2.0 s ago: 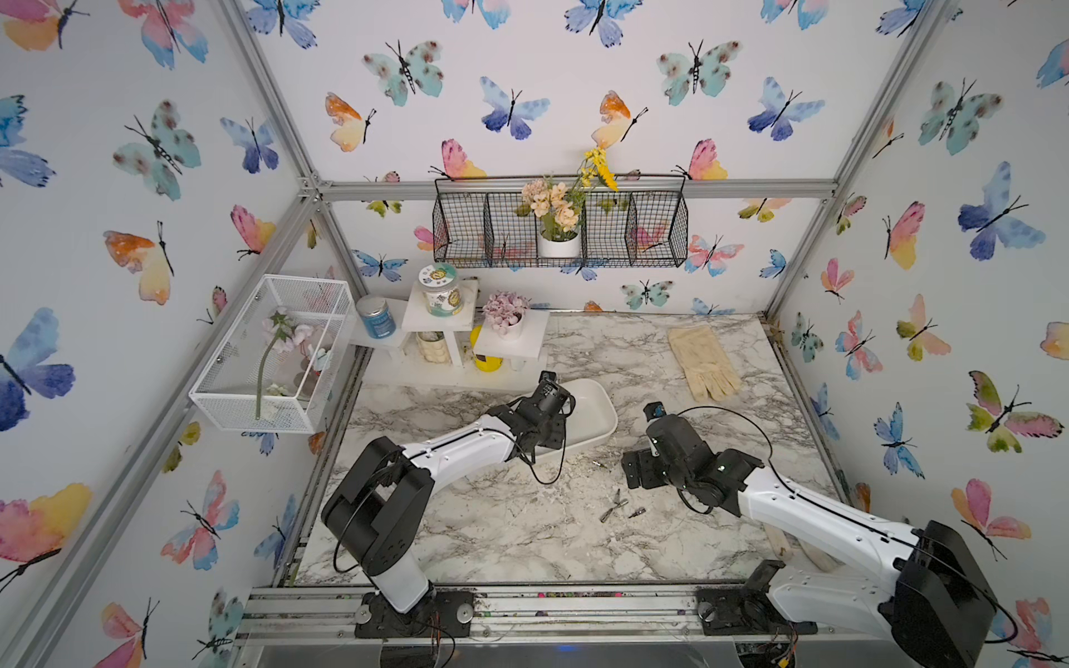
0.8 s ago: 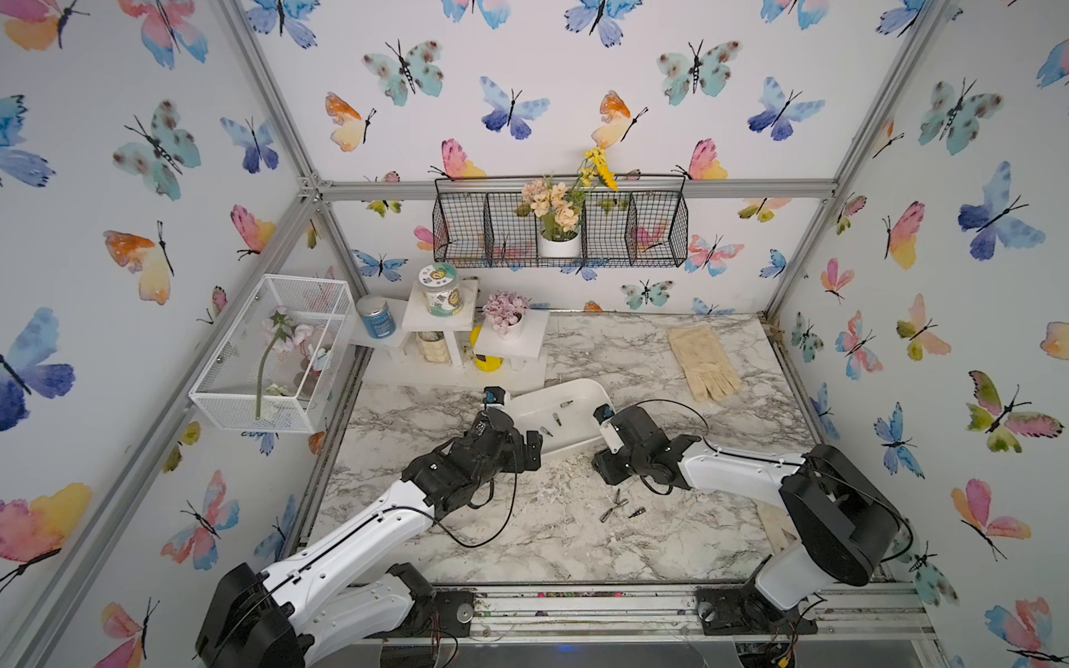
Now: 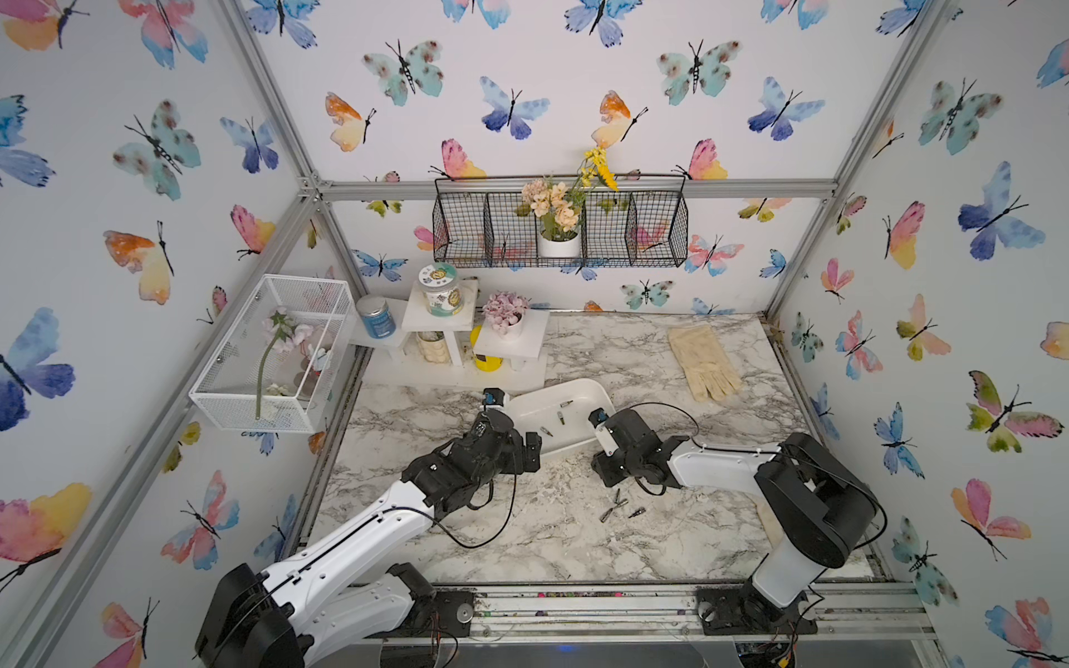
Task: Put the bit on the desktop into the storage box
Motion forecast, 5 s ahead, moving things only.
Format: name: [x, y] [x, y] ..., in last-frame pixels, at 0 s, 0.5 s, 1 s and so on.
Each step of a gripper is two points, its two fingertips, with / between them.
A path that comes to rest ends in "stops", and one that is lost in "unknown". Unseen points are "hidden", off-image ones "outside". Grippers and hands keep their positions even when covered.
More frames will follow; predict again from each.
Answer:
left gripper: [540, 436]/[538, 466] [538, 436]/[538, 466] [538, 438]/[536, 468] [536, 440]/[533, 470] [536, 446]/[531, 476] [540, 460]/[531, 490] [559, 478]/[547, 508] [591, 496]/[578, 528] [617, 503]/[605, 535] [625, 510]/[613, 538] [622, 512]/[612, 536]
right gripper: [601, 471]/[595, 459] [600, 466]/[596, 461] [600, 466]/[596, 461] [600, 455]/[597, 450] [591, 434]/[587, 428] [576, 427]/[571, 418] [583, 427]/[577, 406] [617, 434]/[614, 404] [654, 436]/[659, 401] [662, 439]/[672, 403] [666, 441]/[676, 404]

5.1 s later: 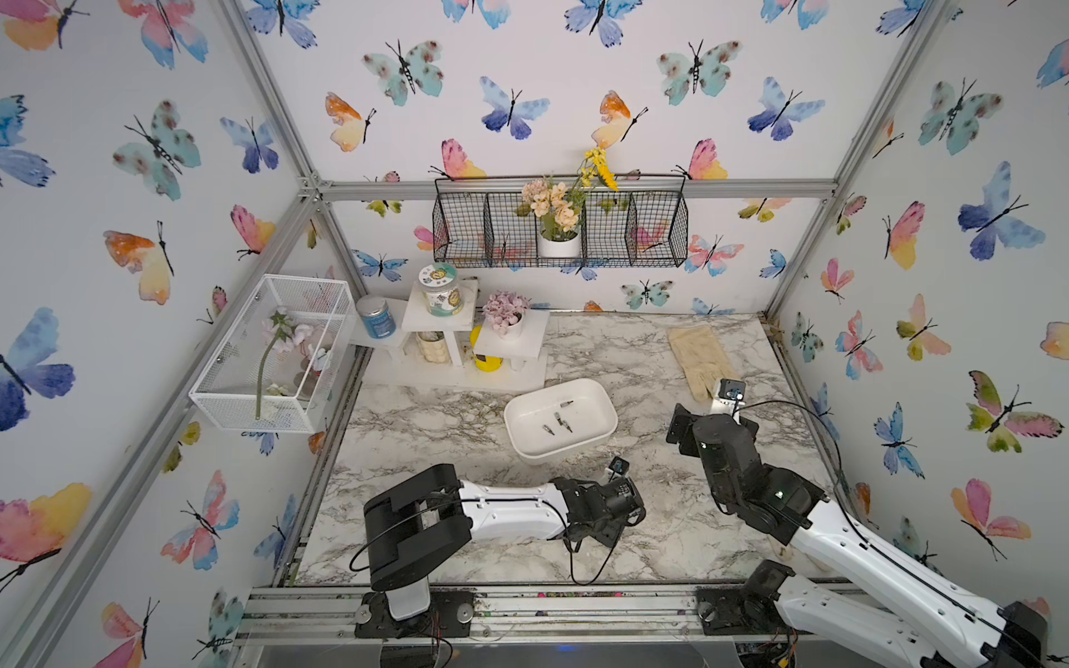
left gripper: [621, 513]/[611, 536] [613, 512]/[605, 526] [610, 513]/[605, 519] [610, 513]/[605, 518] [611, 508]/[606, 513] [582, 456]/[578, 461] [567, 435]/[566, 441] [557, 417]/[557, 427] [561, 406]/[559, 434] [546, 426]/[543, 458] [545, 428]/[543, 460]
right gripper: [666, 441]/[676, 404] [666, 441]/[676, 404] [666, 441]/[676, 404] [666, 441]/[676, 404] [666, 441]/[676, 405] [662, 442]/[672, 407] [653, 455]/[658, 421] [644, 469]/[644, 437] [641, 490]/[639, 459] [639, 509]/[638, 484] [636, 516]/[634, 497]

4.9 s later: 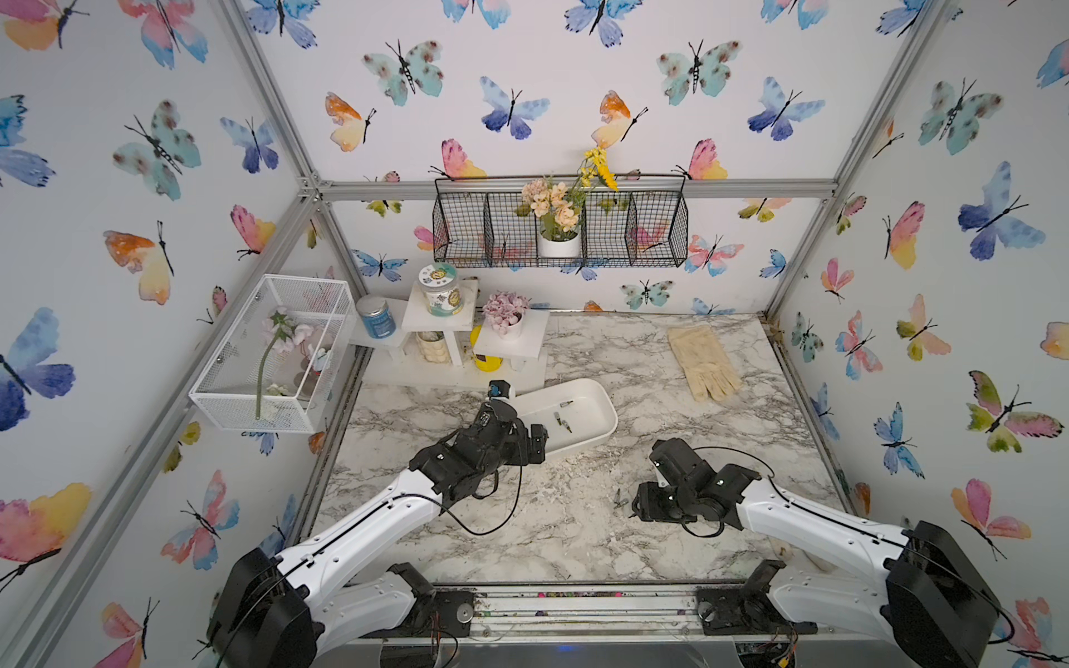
small metal screwdriver bit: [636, 513] [636, 513] hidden hidden hidden hidden hidden hidden hidden [573, 424] [573, 424]
small metal screwdriver bit: [616, 496] [616, 496] [616, 496] [615, 496] [612, 495] [606, 493] [598, 488] [591, 484] [588, 481] stops
left gripper: [545, 428]/[543, 459] [545, 431]/[543, 463] [545, 431]/[543, 463] [545, 431]/[543, 463] [545, 431]/[543, 463] [545, 431]/[543, 463] [542, 431]/[540, 463] [541, 433]/[538, 464] [538, 444]/[533, 474] [543, 456]/[534, 486] [568, 468]/[557, 500]
right gripper: [636, 516]/[635, 496] [633, 516]/[632, 501] [632, 516]/[630, 504] [631, 512]/[629, 503] [630, 508]/[629, 500] [630, 504]/[628, 498] [628, 494]/[626, 488] [620, 463]/[618, 456] [580, 414]/[578, 407] [578, 416]/[571, 396] [600, 419]/[595, 391]

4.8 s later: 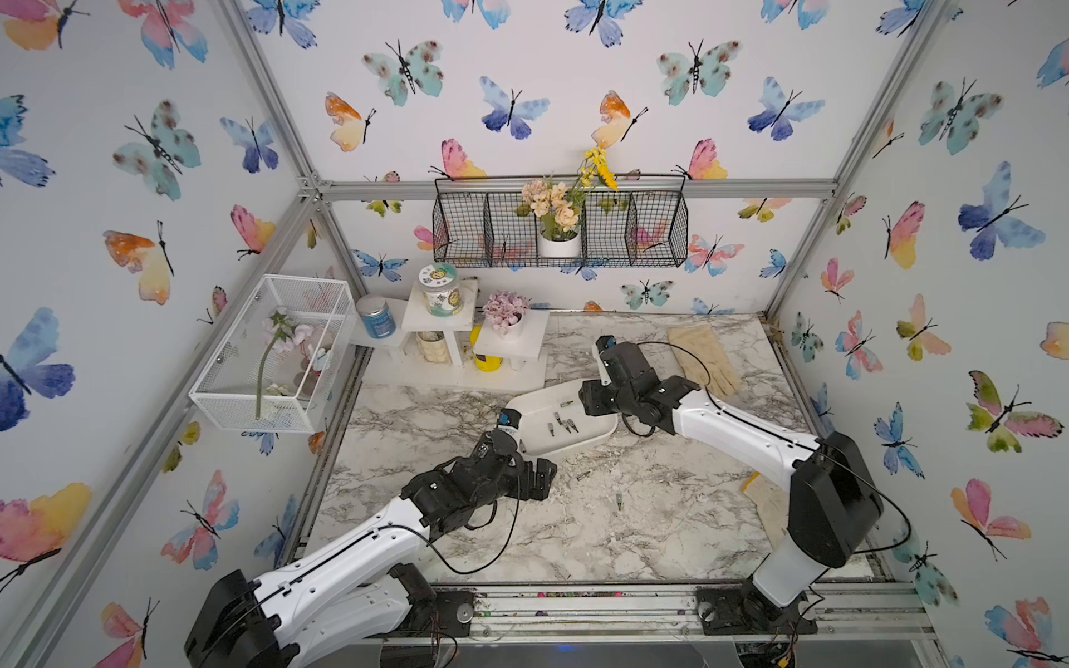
left gripper: [556, 466]/[545, 498] [586, 471]/[575, 503] [597, 472]/[587, 502] [600, 473]/[591, 499] [593, 472]/[585, 494] [589, 471]/[581, 487] [586, 474]/[581, 481] [586, 474]/[582, 480] [588, 476]/[585, 481] [586, 460]/[583, 465] [578, 443]/[575, 448]
right gripper: [586, 412]/[580, 387] [620, 429]/[618, 397] [639, 436]/[640, 403] [651, 440]/[652, 406] [653, 441]/[653, 406] [653, 441]/[653, 406] [653, 443]/[653, 407] [653, 443]/[653, 407] [653, 443]/[653, 407] [651, 450]/[649, 416] [647, 460]/[643, 427]

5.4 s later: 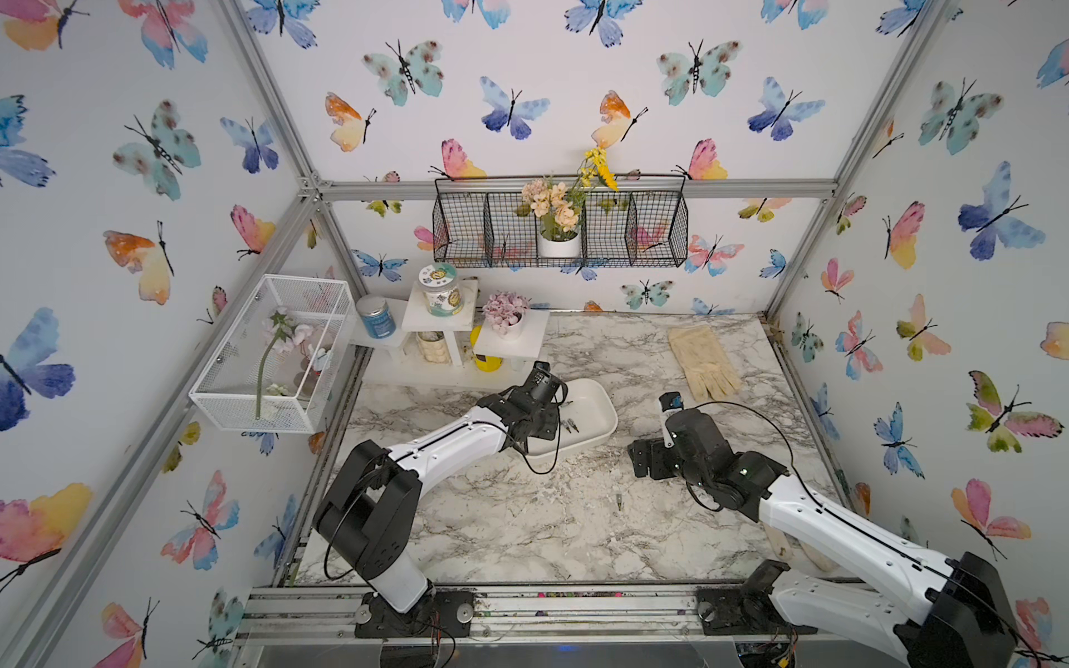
left gripper: [551, 423]/[550, 428] [555, 414]/[553, 434] [542, 416]/[542, 449] [525, 430]/[527, 463] [523, 431]/[524, 463] [523, 431]/[524, 463] [523, 431]/[524, 463] [522, 432]/[524, 464] stops
right gripper: [636, 476]/[630, 446] [630, 486]/[621, 459] [626, 496]/[618, 469] [622, 507]/[613, 484] [620, 510]/[611, 492] [619, 507]/[612, 494] [619, 504]/[614, 495] [616, 500]/[613, 493] [613, 496]/[610, 489] [590, 443]/[588, 436] [585, 418]/[580, 408]

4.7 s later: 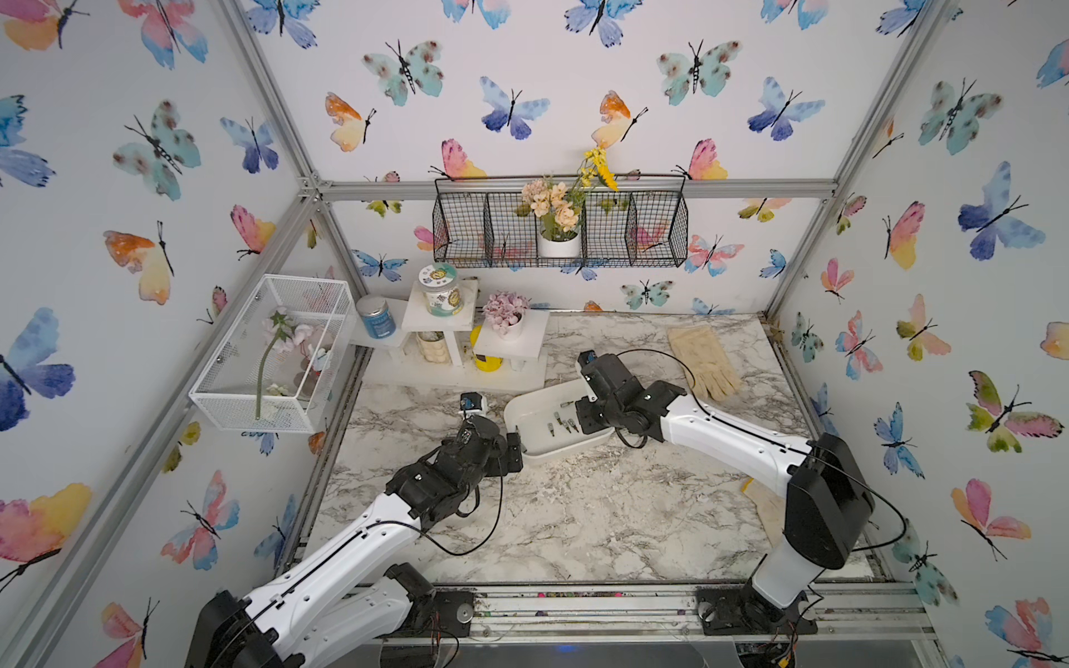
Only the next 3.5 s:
left gripper: [518, 434]/[519, 468] [516, 438]/[518, 471] [516, 438]/[518, 471] [426, 444]/[496, 428] [397, 445]/[463, 420] [371, 444]/[433, 414] [388, 426]/[448, 412] [389, 421]/[449, 407]
right gripper: [585, 424]/[581, 417] [585, 414]/[580, 402] [585, 412]/[576, 391] [621, 406]/[618, 374] [654, 399]/[694, 394] [676, 396]/[743, 408] [693, 392]/[758, 407] [698, 406]/[758, 417]

